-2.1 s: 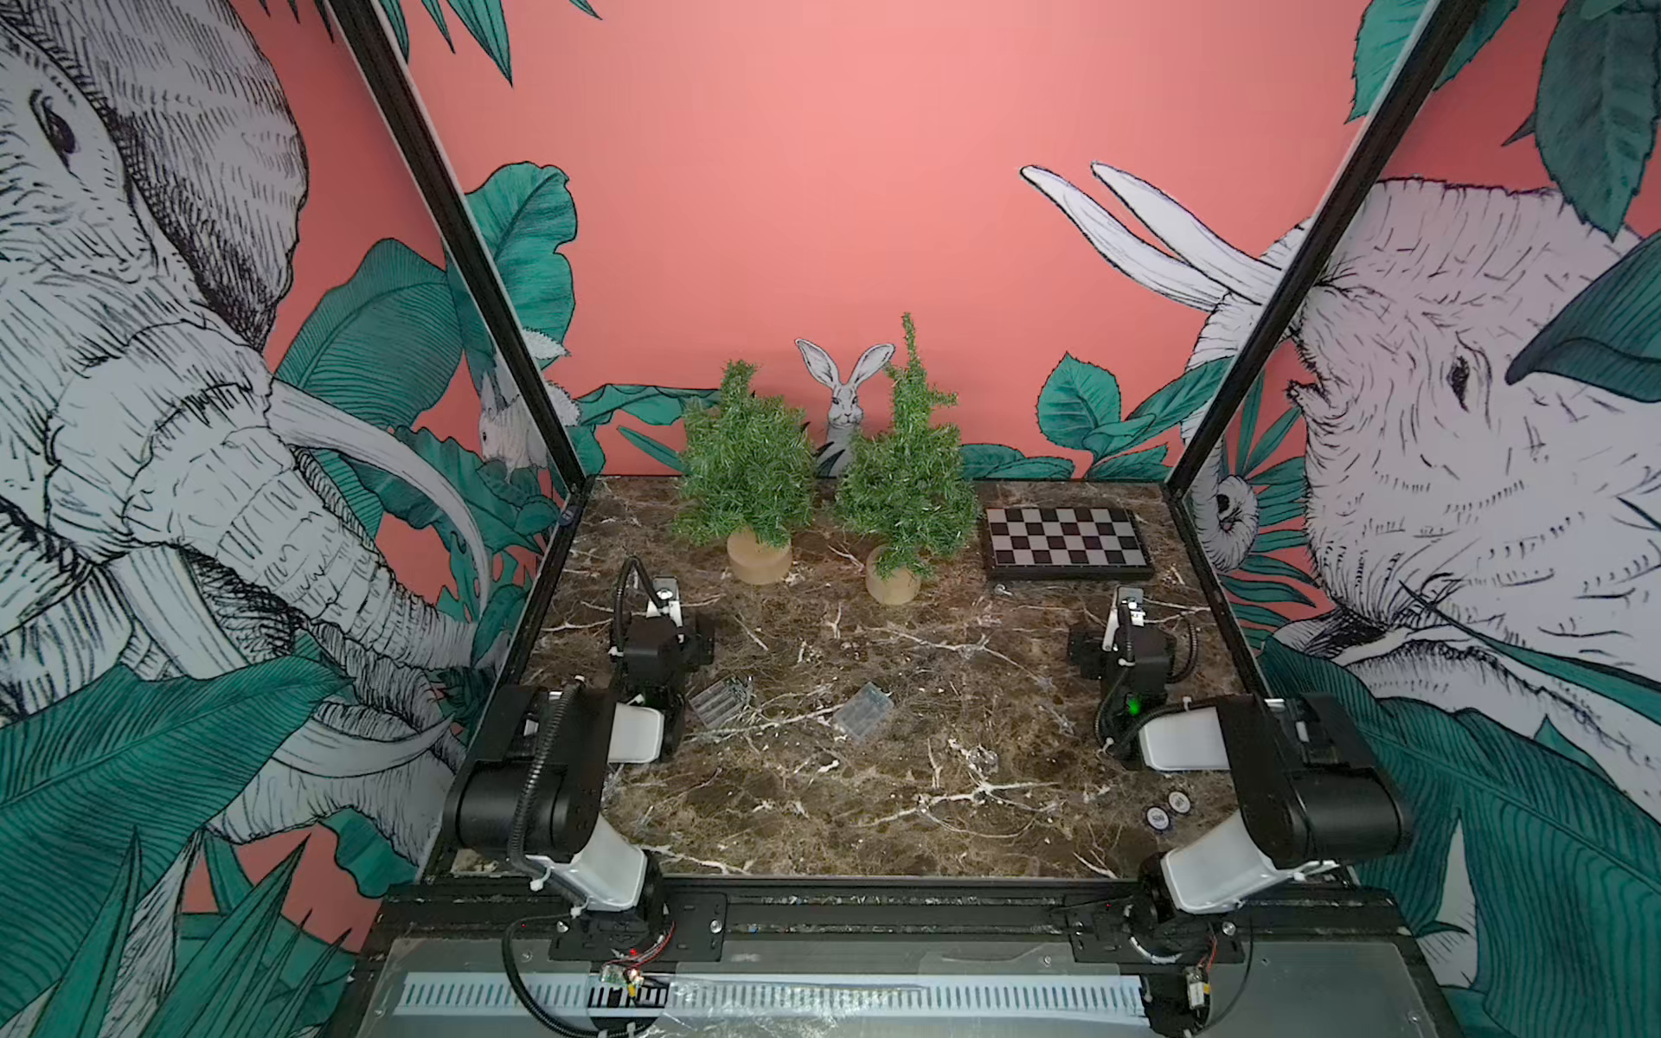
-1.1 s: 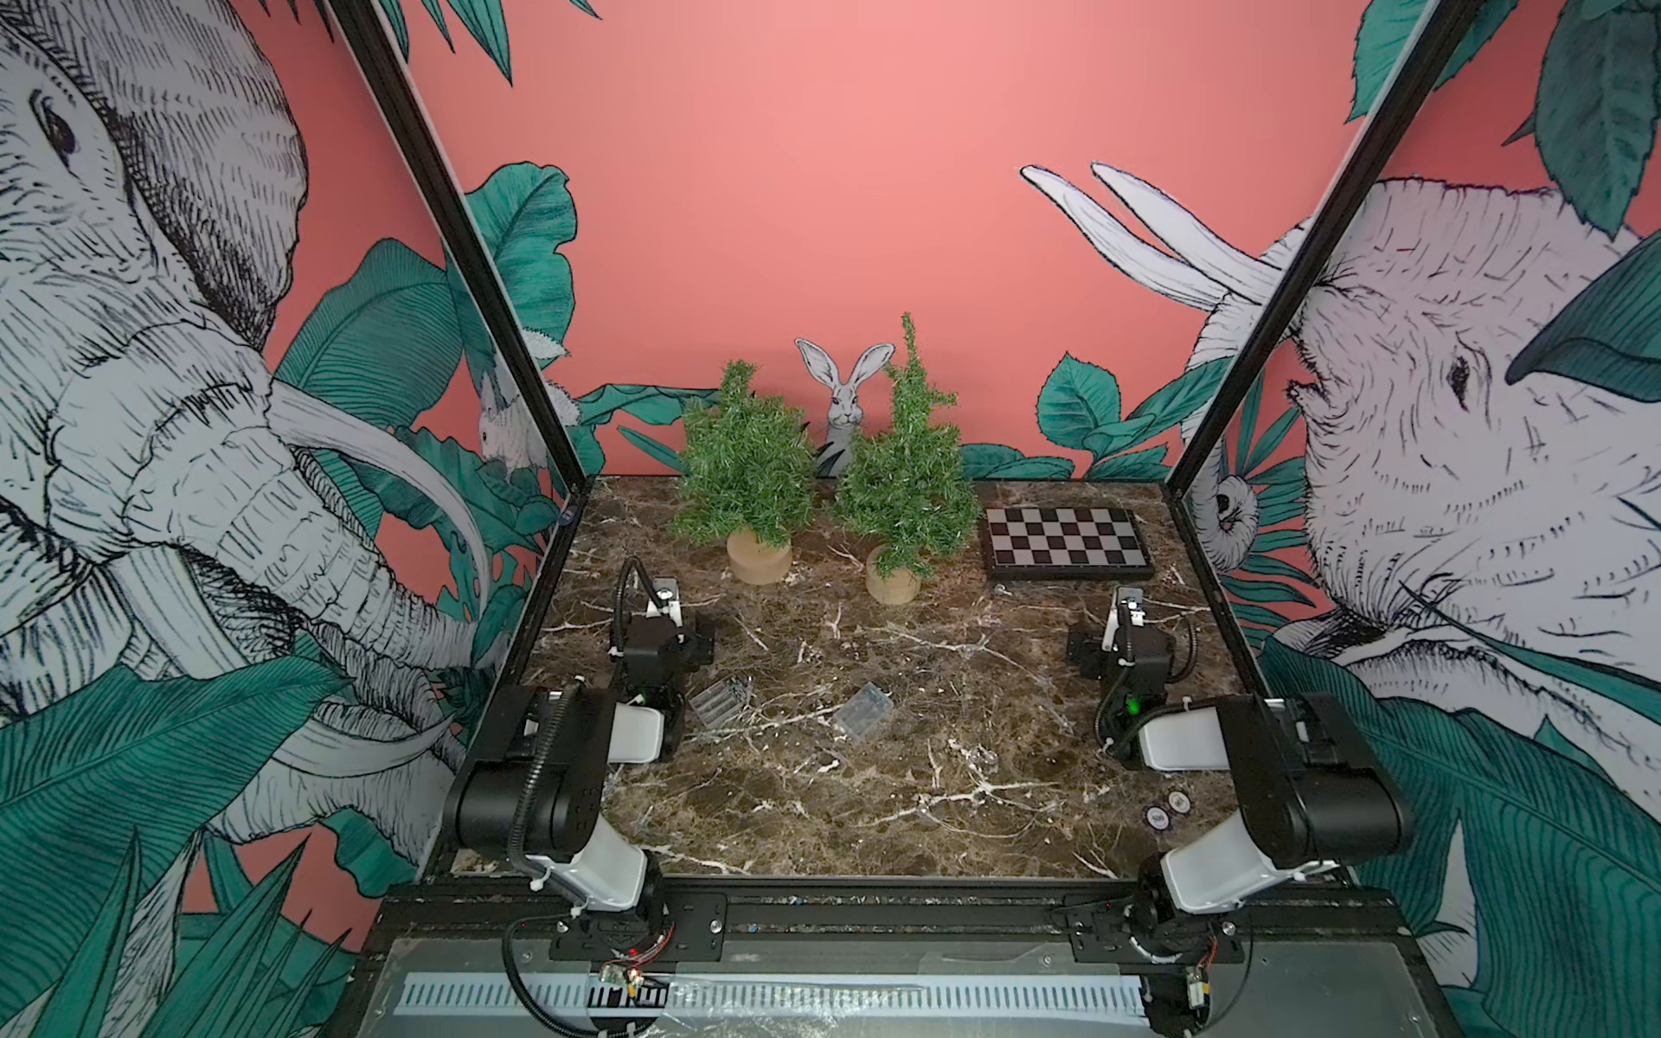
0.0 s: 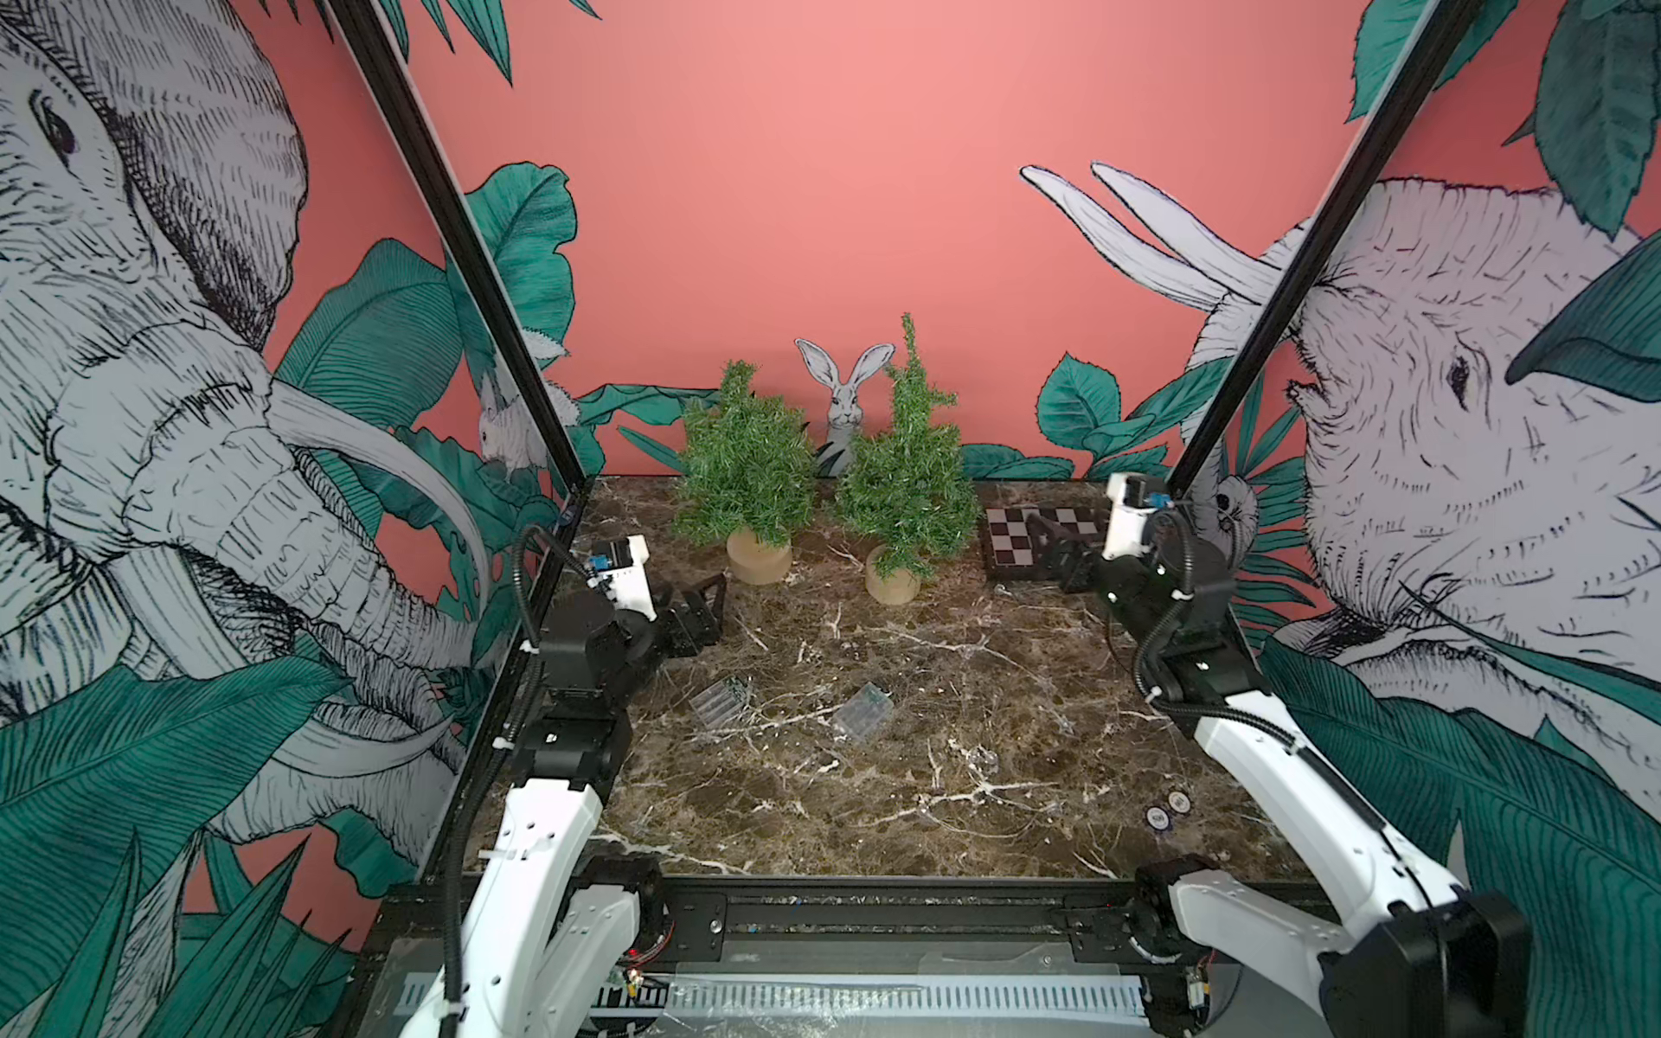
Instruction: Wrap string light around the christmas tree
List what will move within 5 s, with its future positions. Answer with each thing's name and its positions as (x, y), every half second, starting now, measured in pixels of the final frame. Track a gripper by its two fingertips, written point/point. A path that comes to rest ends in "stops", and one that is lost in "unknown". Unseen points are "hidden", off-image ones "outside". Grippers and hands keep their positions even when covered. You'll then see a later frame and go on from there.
slim christmas tree with burlap base: (906, 488) (906, 488) (906, 488) (906, 488) (901, 488) (894, 498) (898, 530) (896, 571) (887, 589) (889, 579) (894, 563)
right gripper: (1033, 558)/(1033, 514) (927, 480)/(916, 436) (895, 462)/(893, 420) (882, 454)/(885, 423) (891, 447)/(894, 432) (882, 459)/(887, 449) (888, 491)/(893, 481) (890, 534)/(895, 523) (882, 557)/(887, 547) (879, 551)/(886, 539) (878, 538)/(887, 525)

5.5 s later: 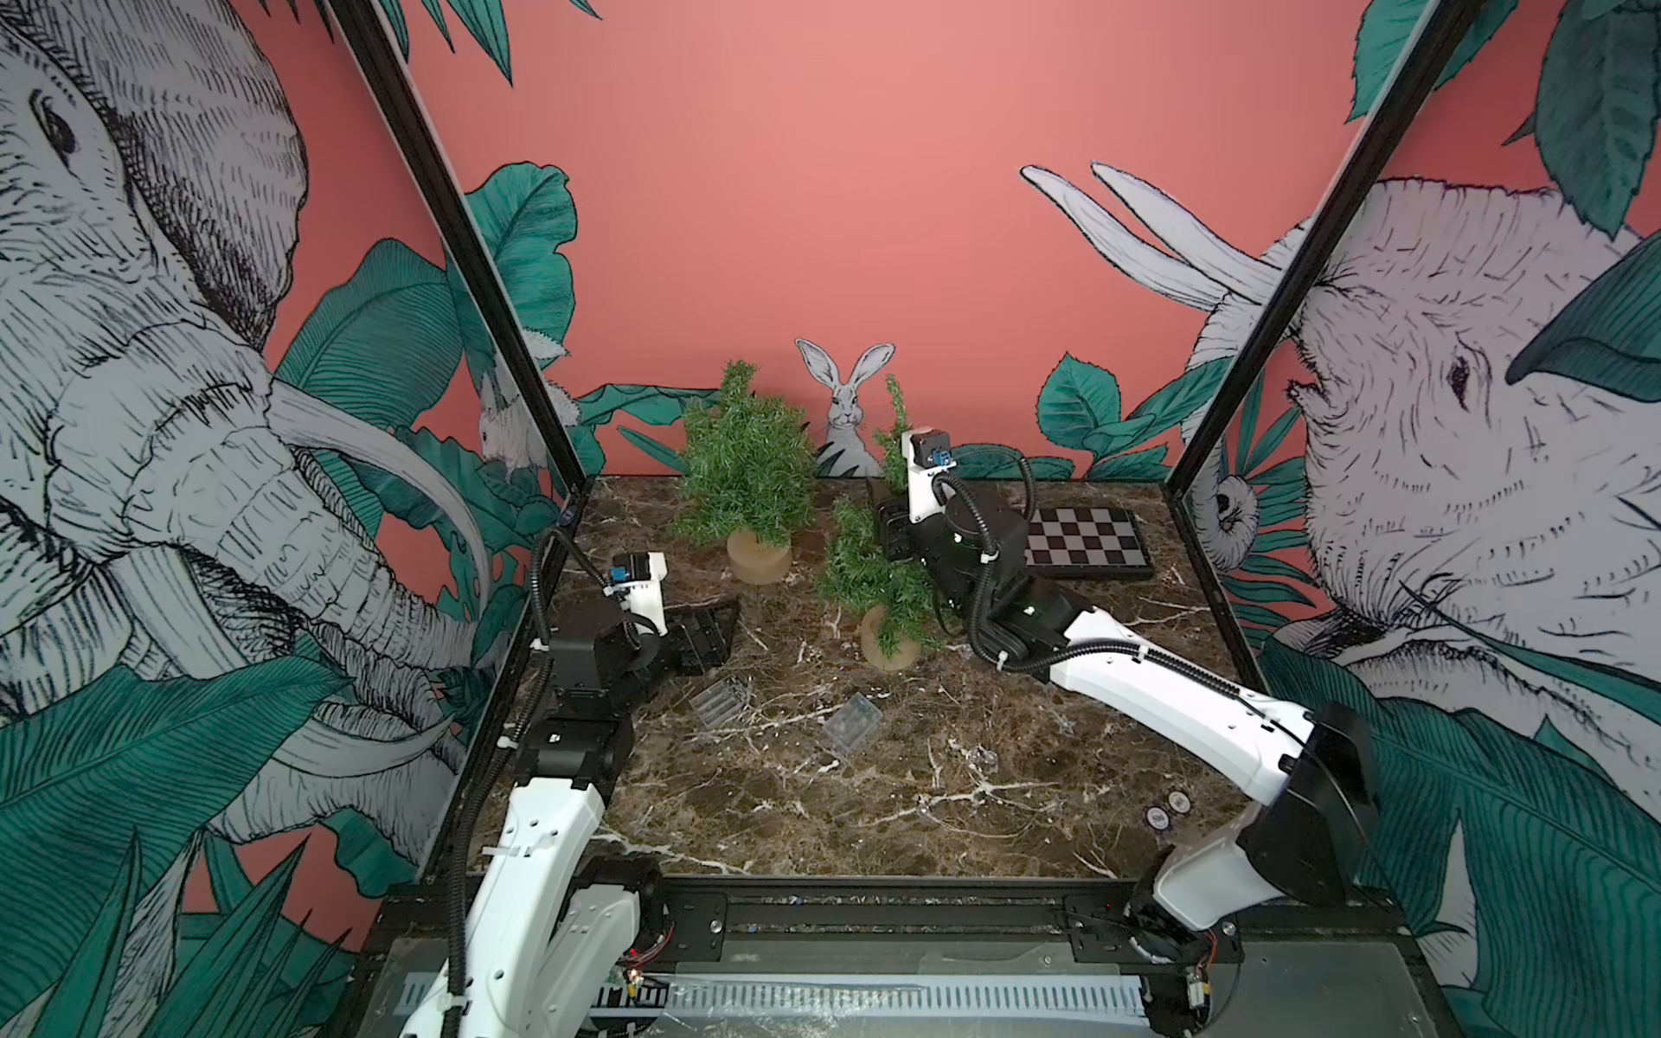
string light with clear battery box: (888, 732) (888, 732) (888, 732) (888, 732) (888, 732) (888, 732) (888, 732) (891, 729) (910, 717) (945, 719) (953, 717)
left gripper: (737, 602)/(729, 644) (737, 605)/(729, 646) (737, 610)/(729, 649) (737, 612)/(729, 651) (739, 614)/(731, 653) (742, 617)/(734, 654) (748, 618)/(736, 657) (768, 625)/(749, 665) (817, 650)/(784, 691) (869, 734)/(820, 770) (892, 750)/(843, 797)
right gripper: (877, 527)/(888, 511) (895, 597)/(910, 570) (922, 684)/(938, 654) (948, 727)/(964, 706) (949, 735)/(967, 719) (943, 734)/(957, 723) (941, 727)/(949, 721) (945, 713)/(952, 707) (945, 682)/(950, 677) (945, 656)/(950, 650) (961, 647)/(966, 641)

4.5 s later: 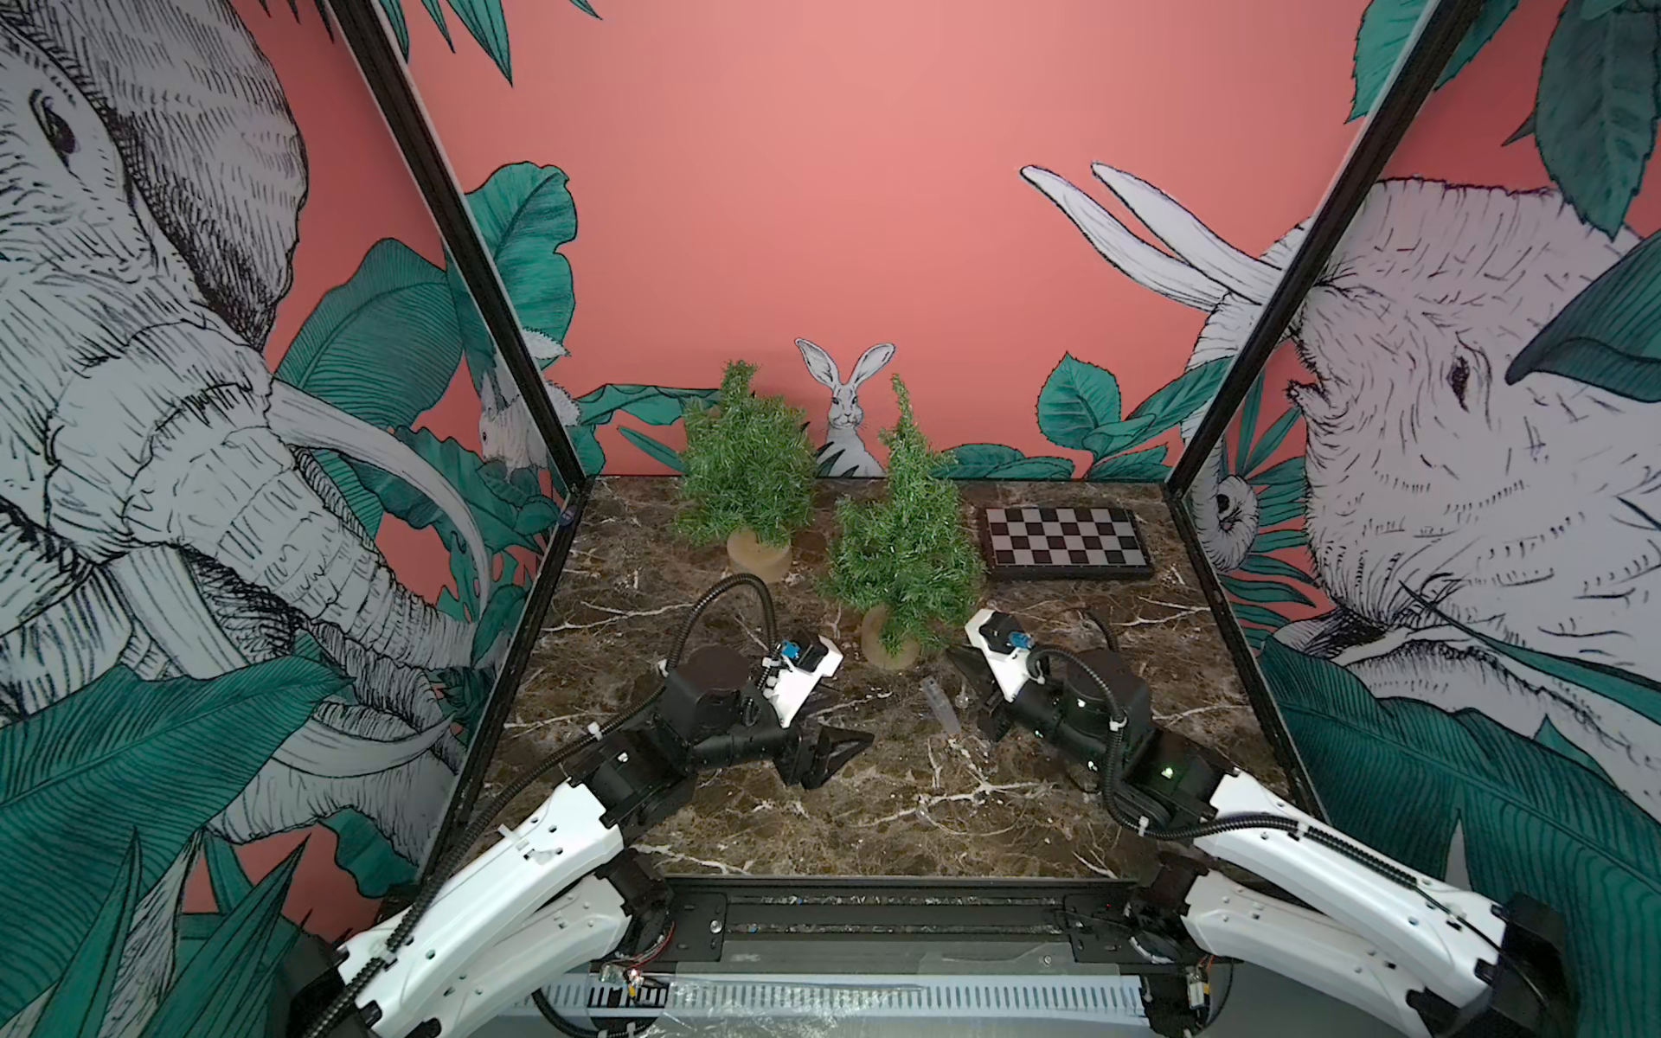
string light with clear battery box: (947, 719) (953, 717) (946, 718) (929, 717) (927, 718) (931, 716) (929, 714) (901, 675) (869, 649) (867, 641) (854, 636)
left gripper: (872, 740)/(823, 776) (894, 749)/(845, 797) (916, 744)/(871, 791) (927, 742)/(888, 783) (929, 725)/(899, 766) (929, 719)/(910, 739) (924, 719)/(914, 729) (872, 682)/(869, 693) (836, 636)/(843, 646) (838, 625)/(846, 636) (825, 618)/(836, 628)
right gripper: (945, 654)/(950, 649) (961, 646)/(966, 641) (962, 638)/(965, 633) (957, 634)/(960, 629) (949, 638)/(952, 633) (940, 636)/(943, 631) (950, 631)/(952, 625) (963, 618)/(968, 610) (973, 651)/(999, 623) (939, 776)/(960, 753) (927, 820)/(947, 802)

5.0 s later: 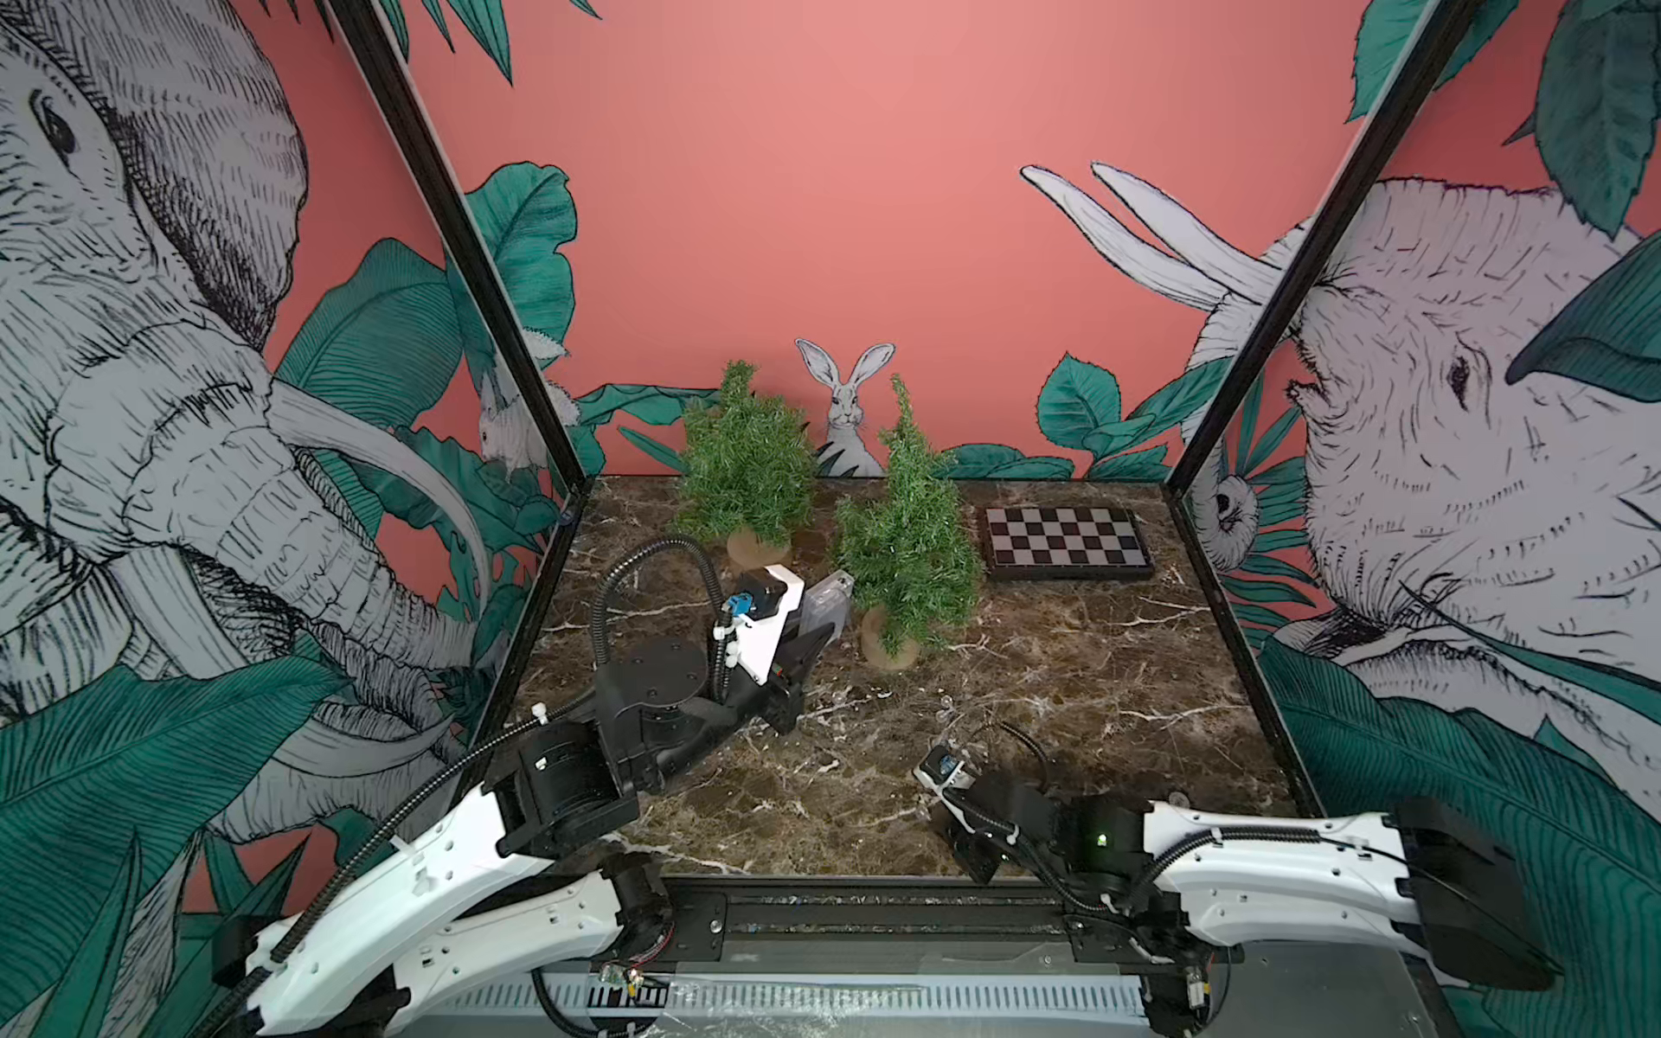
string light with clear battery box: (854, 636) (847, 632) (842, 631) (838, 628) (782, 578) (723, 504) (728, 402) (943, 477) (903, 451) (786, 357) (732, 323)
left gripper: (825, 618)/(836, 628) (818, 614)/(828, 624) (812, 612)/(823, 623) (809, 610)/(820, 621) (737, 534)/(753, 543) (660, 429)/(682, 436) (644, 244)/(667, 250) (820, 170)/(835, 181) (806, 207)/(823, 215) (702, 217)/(729, 221) (661, 211)/(691, 218)
right gripper: (927, 820)/(947, 802) (922, 833)/(937, 818) (911, 830)/(920, 822) (898, 823)/(903, 818) (965, 712)/(972, 707) (1045, 598)/(1054, 593) (1169, 485)/(1184, 480) (1294, 337)/(1318, 329) (1233, 285)/(1249, 279) (1218, 266)/(1233, 261) (1248, 247)/(1268, 241)

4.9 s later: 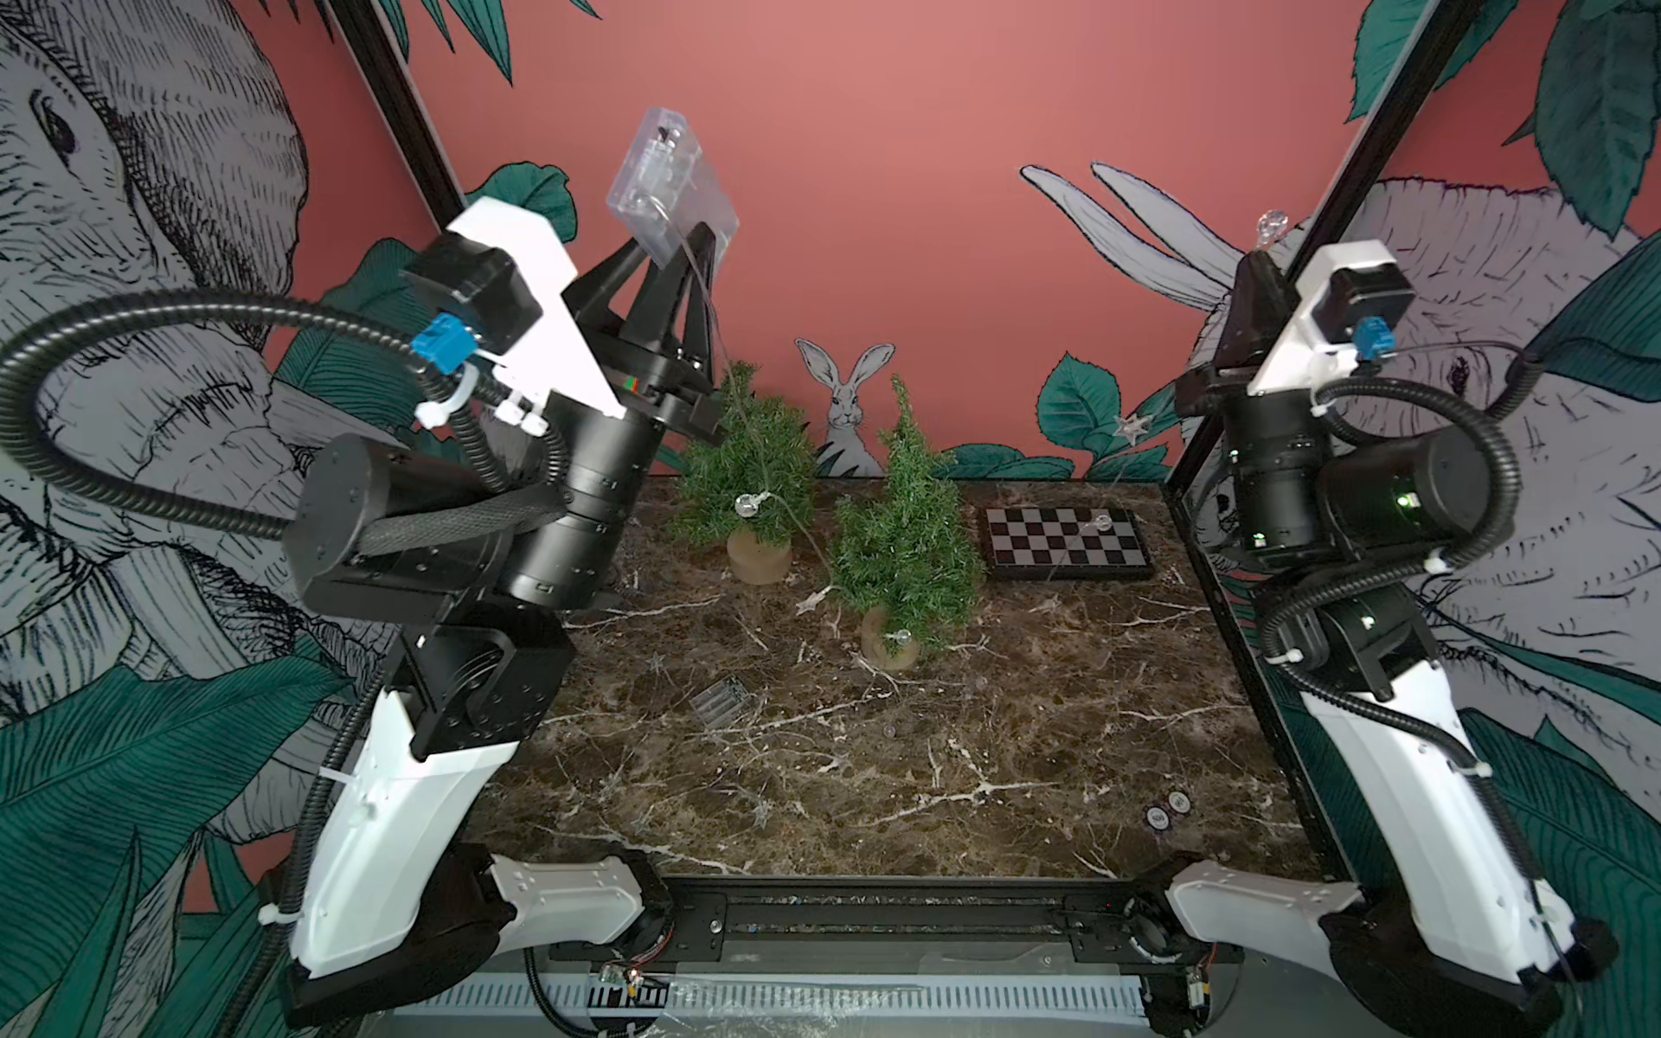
string light with clear battery box: (753, 337) (651, 267) (810, 293) (850, 346) (865, 361) (819, 363) (766, 371) (729, 410) (745, 457) (737, 446) (741, 420)
left gripper: (680, 221)/(709, 228) (586, 171)/(620, 176) (693, 74)/(723, 76) (700, 96)/(722, 99) (767, 180)/(782, 183) (747, 237)/(763, 239) (719, 304)/(737, 306) (685, 356)/(703, 358) (719, 392)/(734, 400) (706, 384)/(724, 392) (716, 362)/(734, 371)
right gripper: (1246, 257)/(1264, 252) (1256, 205)/(1282, 197) (1294, 117)/(1321, 106) (1245, 68)/(1269, 59) (1067, 138)/(1082, 132) (927, 215)/(941, 208) (807, 298)/(815, 288) (812, 376)/(820, 363) (864, 477)/(869, 467) (911, 516)/(919, 506) (942, 609)/(956, 594)

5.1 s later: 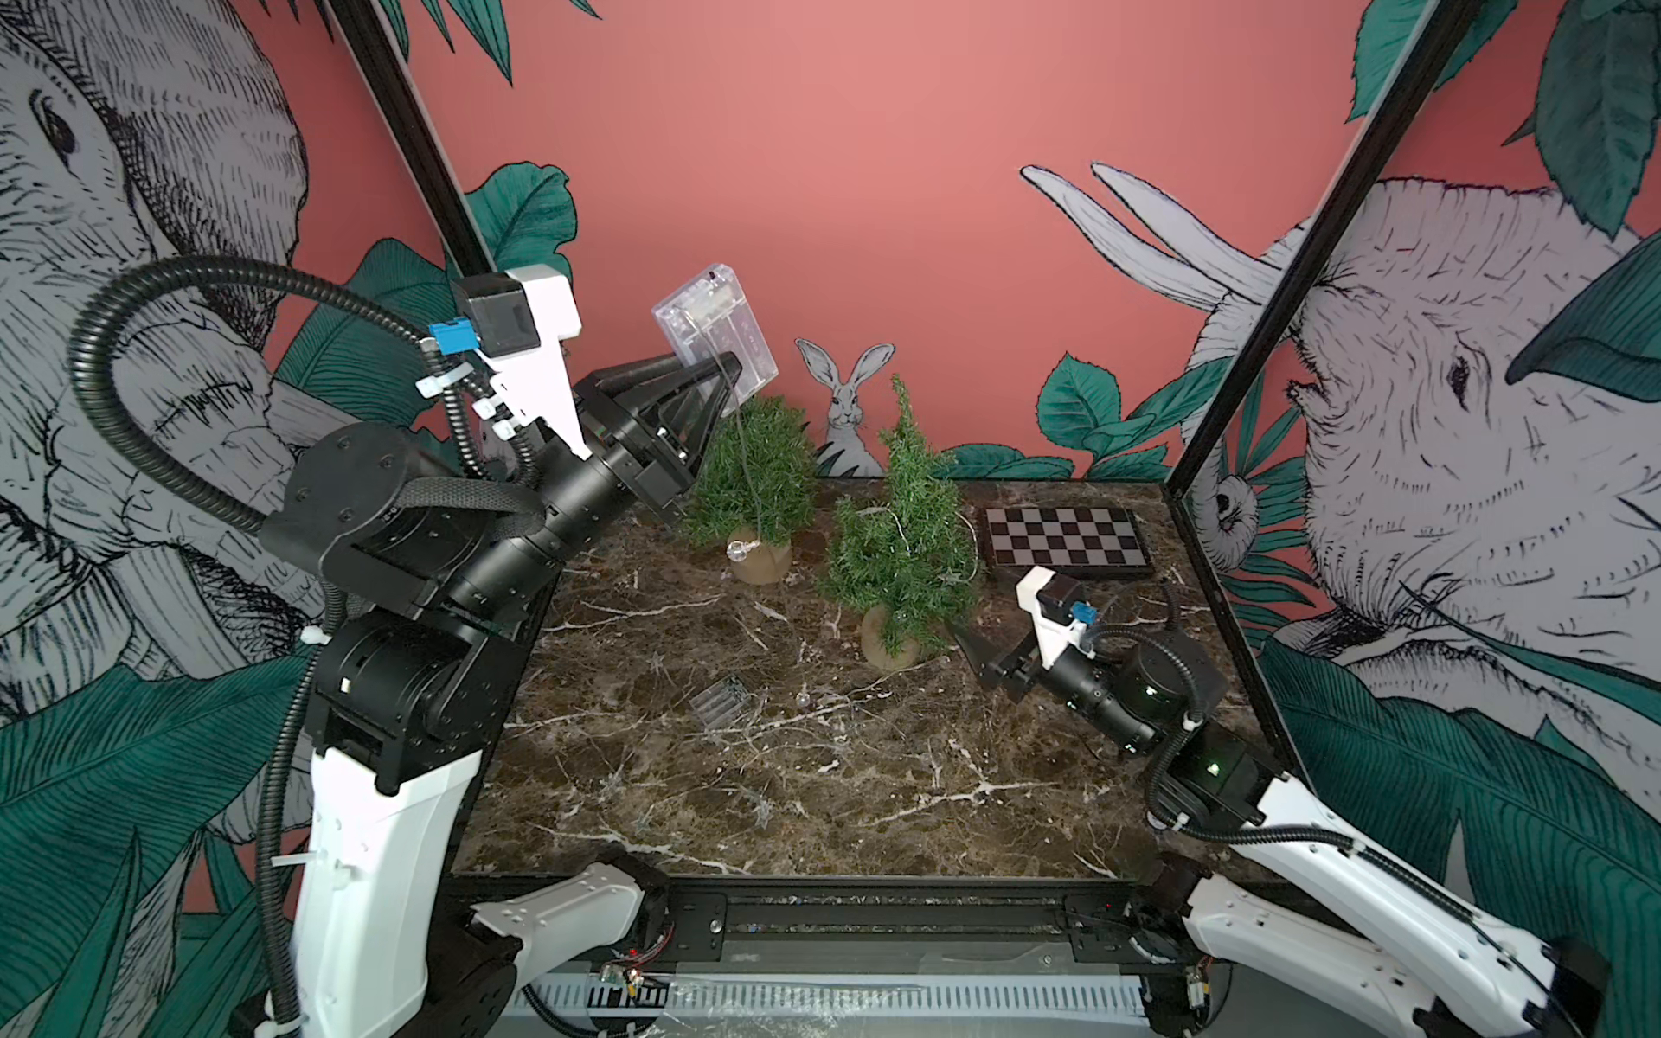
string light with clear battery box: (742, 413) (686, 324) (610, 309) (504, 376) (510, 427) (604, 466) (714, 504) (713, 499) (744, 449) (825, 412) (833, 407)
left gripper: (719, 356)/(737, 366) (663, 279)/(689, 292) (585, 277)/(618, 291) (483, 344)/(518, 359) (470, 388)/(500, 399) (536, 422)/(559, 431) (614, 449)/(633, 457) (608, 416)/(628, 423) (663, 334)/(682, 338) (753, 255)/(770, 257) (773, 244)/(789, 247)
right gripper: (950, 633)/(966, 618) (860, 710)/(880, 695) (812, 708)/(829, 695) (814, 640)/(824, 629) (813, 551)/(823, 540) (864, 468)/(876, 454) (929, 385)/(946, 366) (849, 326)/(867, 307) (782, 288)/(794, 276) (877, 229)/(889, 219) (864, 247)/(875, 236)

